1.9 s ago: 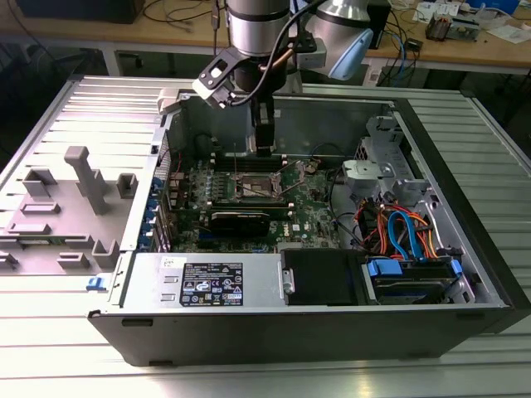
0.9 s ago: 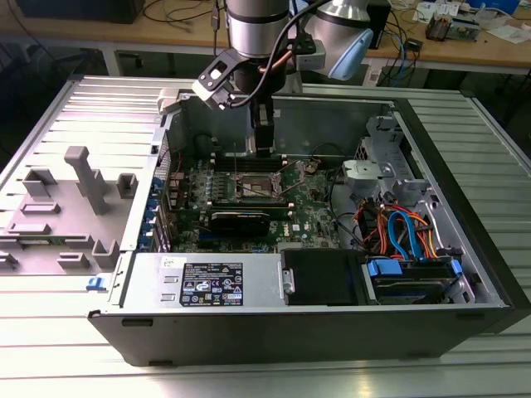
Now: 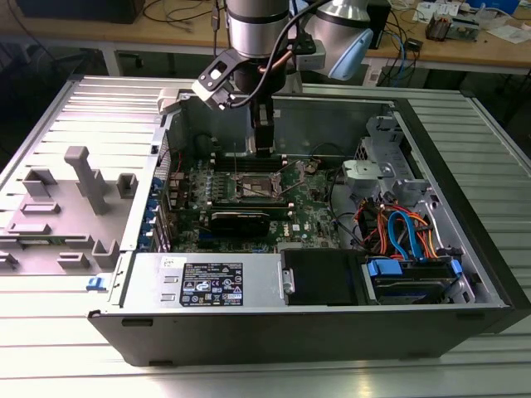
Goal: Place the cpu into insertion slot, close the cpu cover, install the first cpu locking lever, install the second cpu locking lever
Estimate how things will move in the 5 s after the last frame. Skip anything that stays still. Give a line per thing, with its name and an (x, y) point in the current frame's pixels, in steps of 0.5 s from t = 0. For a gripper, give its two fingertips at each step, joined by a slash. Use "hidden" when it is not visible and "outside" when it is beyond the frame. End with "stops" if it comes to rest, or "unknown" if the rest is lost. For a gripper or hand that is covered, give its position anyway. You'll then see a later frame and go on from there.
square silver CPU: (262, 148) (262, 150) (261, 152) (261, 154) (261, 154) (261, 155) (261, 155) (259, 165) (259, 170) stops
gripper: (263, 156)/(261, 139) (263, 156)/(261, 139) (262, 159)/(261, 142) (262, 161)/(261, 144) (262, 161)/(261, 144) (262, 162)/(261, 144) (262, 162)/(261, 145) (261, 174)/(260, 157) (261, 176)/(260, 159) stops

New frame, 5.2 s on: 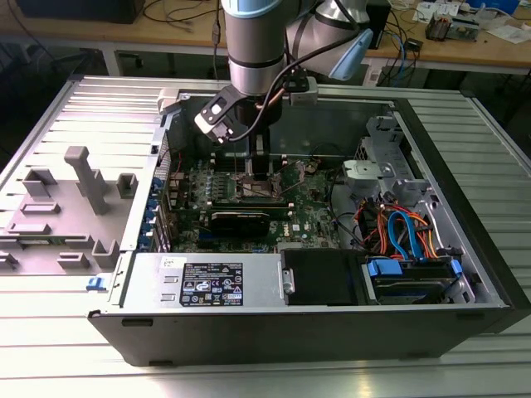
gripper: (261, 179)/(260, 161) (261, 179)/(260, 161) (260, 179)/(260, 162) (260, 181)/(259, 164) (260, 183)/(259, 166) (260, 183)/(259, 166) (260, 183)/(259, 166) (260, 184)/(259, 167) (260, 187)/(259, 170) (259, 190)/(258, 173) (259, 192)/(258, 175)

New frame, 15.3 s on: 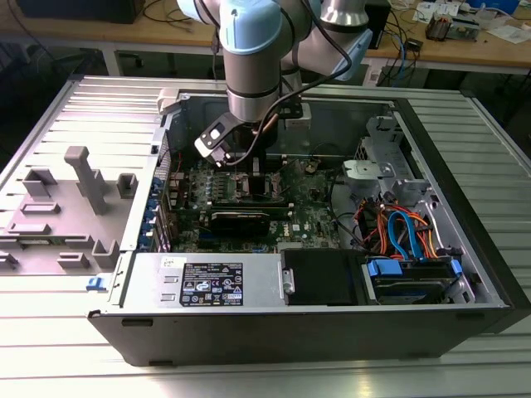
gripper: (258, 198)/(257, 178) (258, 197)/(257, 177) (258, 196)/(257, 177) (258, 196)/(257, 177) (258, 197)/(257, 176) (258, 197)/(257, 175) (258, 192)/(257, 170) (258, 186)/(258, 173) (258, 179)/(258, 177) stops

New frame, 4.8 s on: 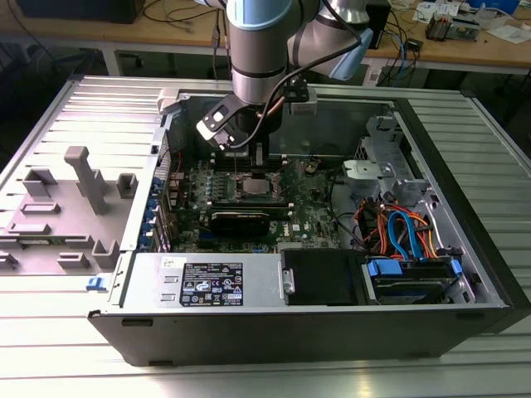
gripper: (259, 177)/(259, 177) (258, 177)/(258, 177) (258, 177)/(258, 177) (259, 175)/(259, 175) (261, 175)/(261, 175) (263, 175)/(263, 175) (271, 170)/(271, 170) (272, 165)/(272, 165) stops

